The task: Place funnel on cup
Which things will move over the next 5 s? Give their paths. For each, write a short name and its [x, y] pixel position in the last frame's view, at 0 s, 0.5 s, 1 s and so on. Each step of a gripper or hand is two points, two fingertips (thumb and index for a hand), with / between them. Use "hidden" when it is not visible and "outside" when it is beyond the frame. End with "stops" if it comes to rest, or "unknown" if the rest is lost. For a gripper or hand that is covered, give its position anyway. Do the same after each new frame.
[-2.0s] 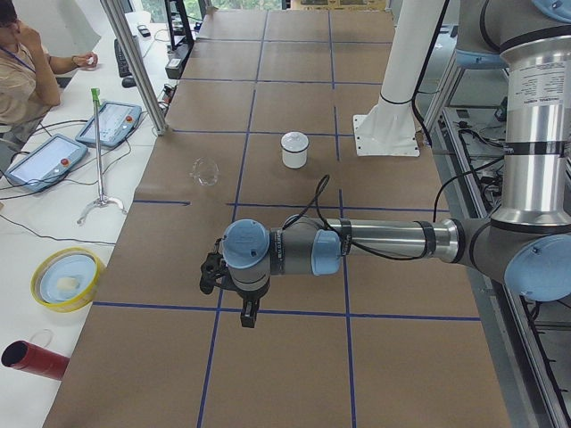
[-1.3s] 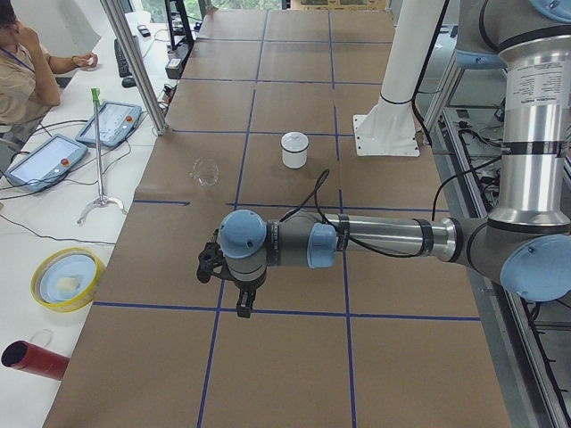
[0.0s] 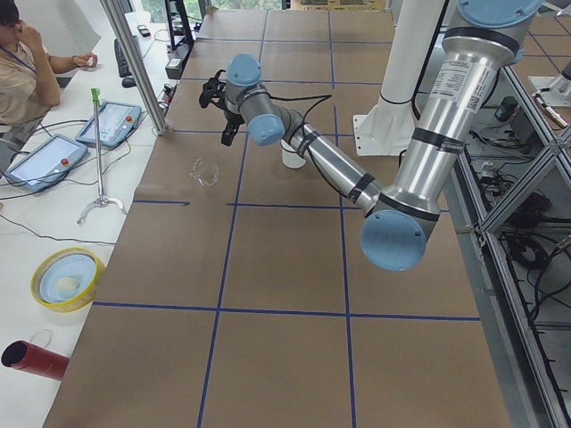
white round lid: [294, 141] [294, 141] [294, 141] [294, 141] [294, 141] [294, 141] [294, 141] [292, 139] [289, 138] [287, 152] [284, 177]
human hand on the left: [18, 33]/[20, 21] [18, 33]/[20, 21] [18, 33]/[20, 21] [19, 33]/[20, 21] [18, 33]/[20, 21] [18, 32]/[20, 21] [21, 33]/[24, 23] [51, 43]/[56, 38] [80, 53]/[87, 54] [91, 57]/[100, 61] [91, 57]/[100, 61]
robot's left gripper: [228, 144]/[240, 122] [273, 132]/[275, 112] [292, 134]/[291, 118] [297, 140]/[296, 125] [297, 142]/[296, 129] [297, 143]/[296, 131] [297, 143]/[296, 133] [297, 139]/[296, 133] [290, 129]/[290, 123] [294, 160]/[295, 154] [285, 189]/[287, 182]

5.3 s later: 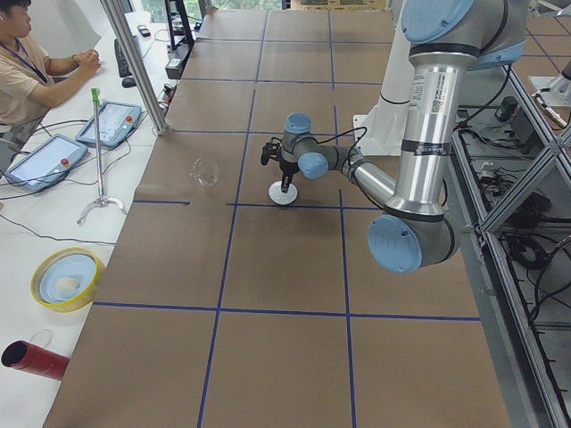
clear funnel: [205, 172] [205, 172] [205, 172] [205, 172] [205, 172] [205, 172] [205, 172] [204, 172] [202, 171] [205, 162] [218, 134]
robot's left gripper: [285, 193]/[287, 186] [285, 194]/[287, 187] [282, 181]/[286, 163] [265, 143]/[260, 122] [246, 148]/[235, 128] [228, 161]/[216, 142] [212, 172]/[200, 153] [203, 173]/[193, 157] [195, 165]/[194, 163] [189, 146]/[189, 145] [203, 115]/[202, 114]

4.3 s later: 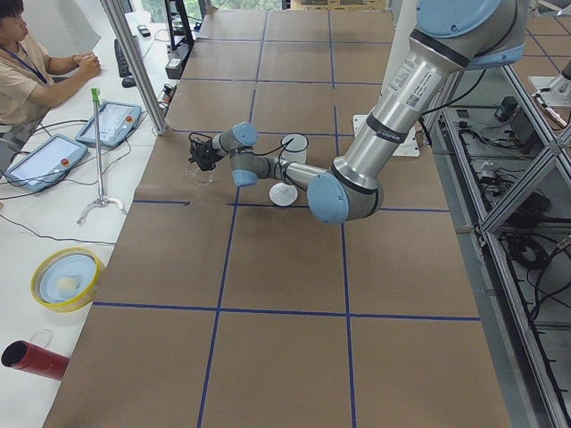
clear funnel: [201, 171] [214, 143] [227, 115] [245, 111] [264, 115] [283, 118] [290, 124] [292, 131] [294, 138] stops
robot's left gripper: [190, 156]/[190, 155] [196, 124]/[195, 123] [219, 98]/[218, 97] [250, 95]/[249, 94] [270, 99]/[269, 99] [280, 111]/[279, 110] [289, 126]/[289, 125] [292, 132]/[292, 131] [290, 135]/[290, 134] [289, 137]/[289, 136] [291, 135]/[287, 127]

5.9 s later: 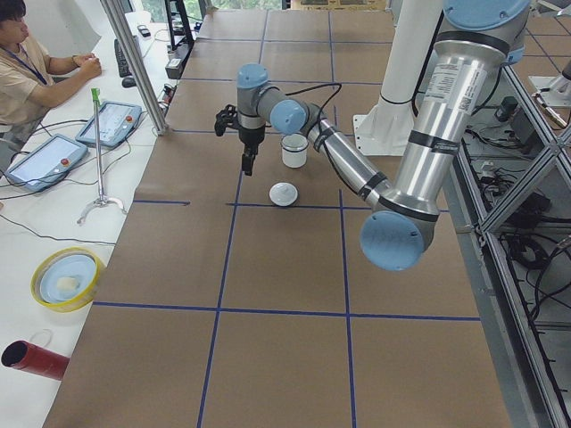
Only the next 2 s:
robot's left gripper: [250, 172]/[256, 154] [237, 247]/[249, 223] [256, 307]/[268, 277] stops

